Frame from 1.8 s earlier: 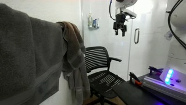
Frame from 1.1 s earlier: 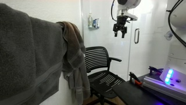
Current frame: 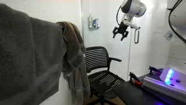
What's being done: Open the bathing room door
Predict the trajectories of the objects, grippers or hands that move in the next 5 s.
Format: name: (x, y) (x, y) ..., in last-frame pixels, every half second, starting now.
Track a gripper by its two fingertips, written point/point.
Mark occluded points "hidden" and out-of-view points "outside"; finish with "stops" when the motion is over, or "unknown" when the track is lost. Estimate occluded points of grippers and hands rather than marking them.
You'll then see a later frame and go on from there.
gripper: (121, 40)/(114, 38) (121, 37)/(114, 34) (118, 37)/(111, 32) (117, 40)/(112, 35) (116, 40)/(111, 34) (116, 40)/(111, 34) (118, 36)/(113, 30) (133, 26)/(127, 22) (136, 24)/(130, 20) (146, 14)/(138, 12) (152, 7)/(144, 6)

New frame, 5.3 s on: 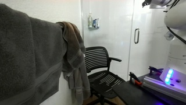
gripper: (151, 6)/(143, 7) (154, 11)/(146, 14) (152, 20)/(144, 22) (149, 23)/(142, 26) (146, 26)/(140, 29) (145, 29)/(139, 32) (145, 28)/(138, 30) (144, 29)/(138, 31) (139, 30)/(137, 31) (139, 30)/(138, 30) (142, 29)/(140, 30)

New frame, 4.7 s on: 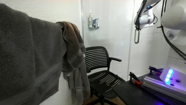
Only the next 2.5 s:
glass shower door with metal handle: (150, 39) (152, 40) (154, 40) (156, 40) (159, 41) (163, 42)
gripper: (140, 30)/(138, 30) (143, 29)/(141, 30) (147, 29)/(145, 29) (151, 28)/(149, 29) (157, 27)/(155, 28) (163, 27)/(162, 28)

